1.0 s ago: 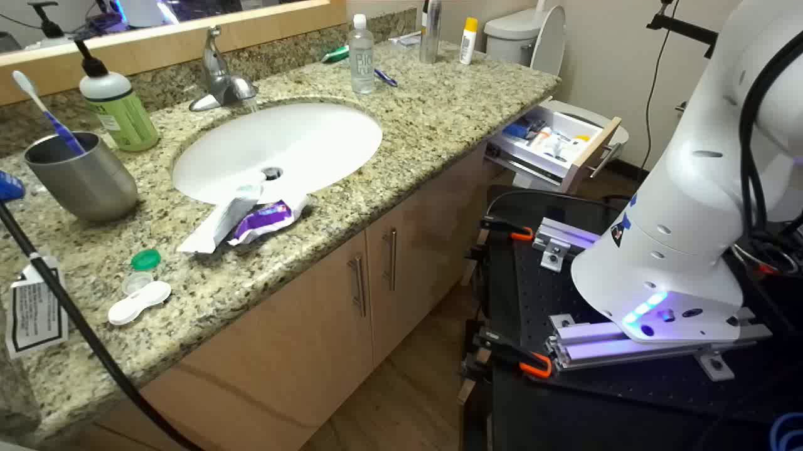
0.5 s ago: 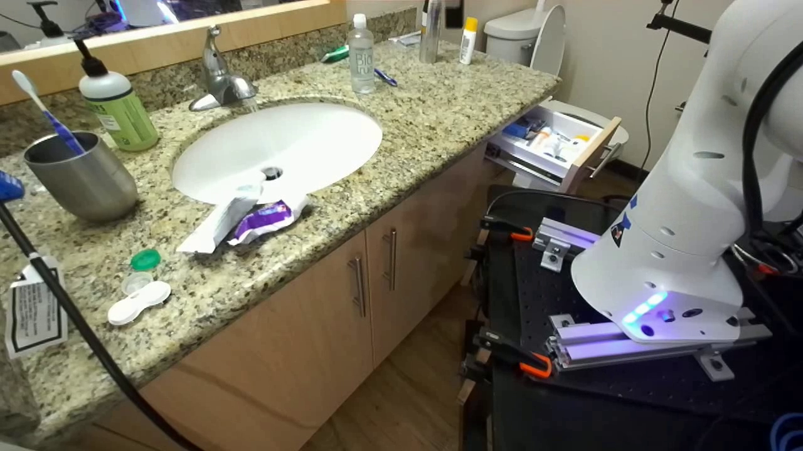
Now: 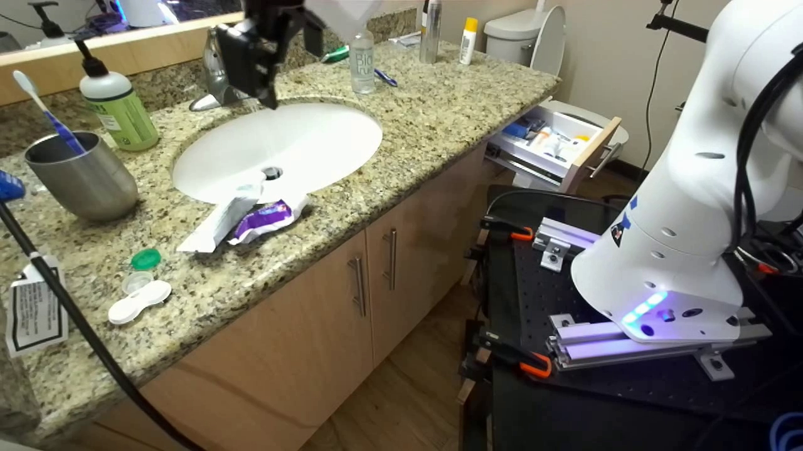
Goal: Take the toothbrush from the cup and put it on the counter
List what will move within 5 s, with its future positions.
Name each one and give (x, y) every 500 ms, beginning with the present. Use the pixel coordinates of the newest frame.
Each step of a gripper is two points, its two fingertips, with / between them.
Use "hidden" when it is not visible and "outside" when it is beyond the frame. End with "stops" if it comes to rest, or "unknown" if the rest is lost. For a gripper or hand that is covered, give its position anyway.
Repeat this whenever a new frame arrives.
robot gripper: (272, 108)/(250, 94) (213, 114)/(183, 103) (141, 75)/(102, 67) (80, 51)/(34, 55) (63, 70)/(16, 80) (57, 89)/(12, 103) (53, 96)/(14, 109) (44, 96)/(26, 103) outside outside outside

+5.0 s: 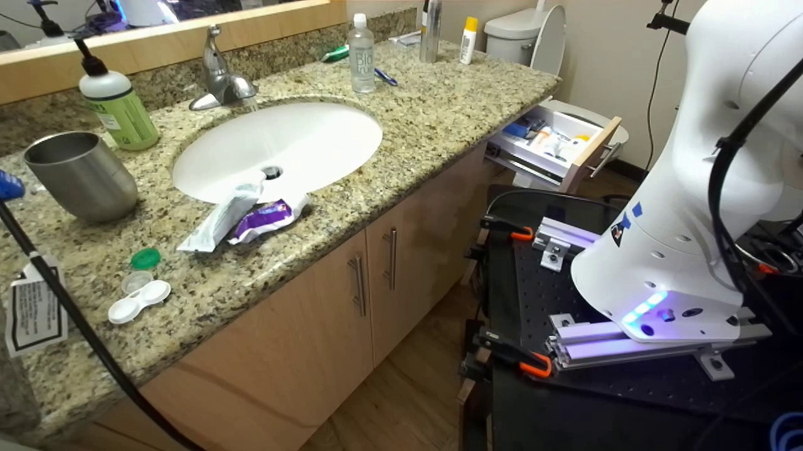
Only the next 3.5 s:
blue and white toothbrush: hidden hidden hidden (444, 2) (415, 1) (435, 27) (423, 73) (419, 96)
robot gripper: outside outside outside outside outside (477, 18)/(470, 14) (453, 67)/(448, 61) (447, 36)/(433, 35)

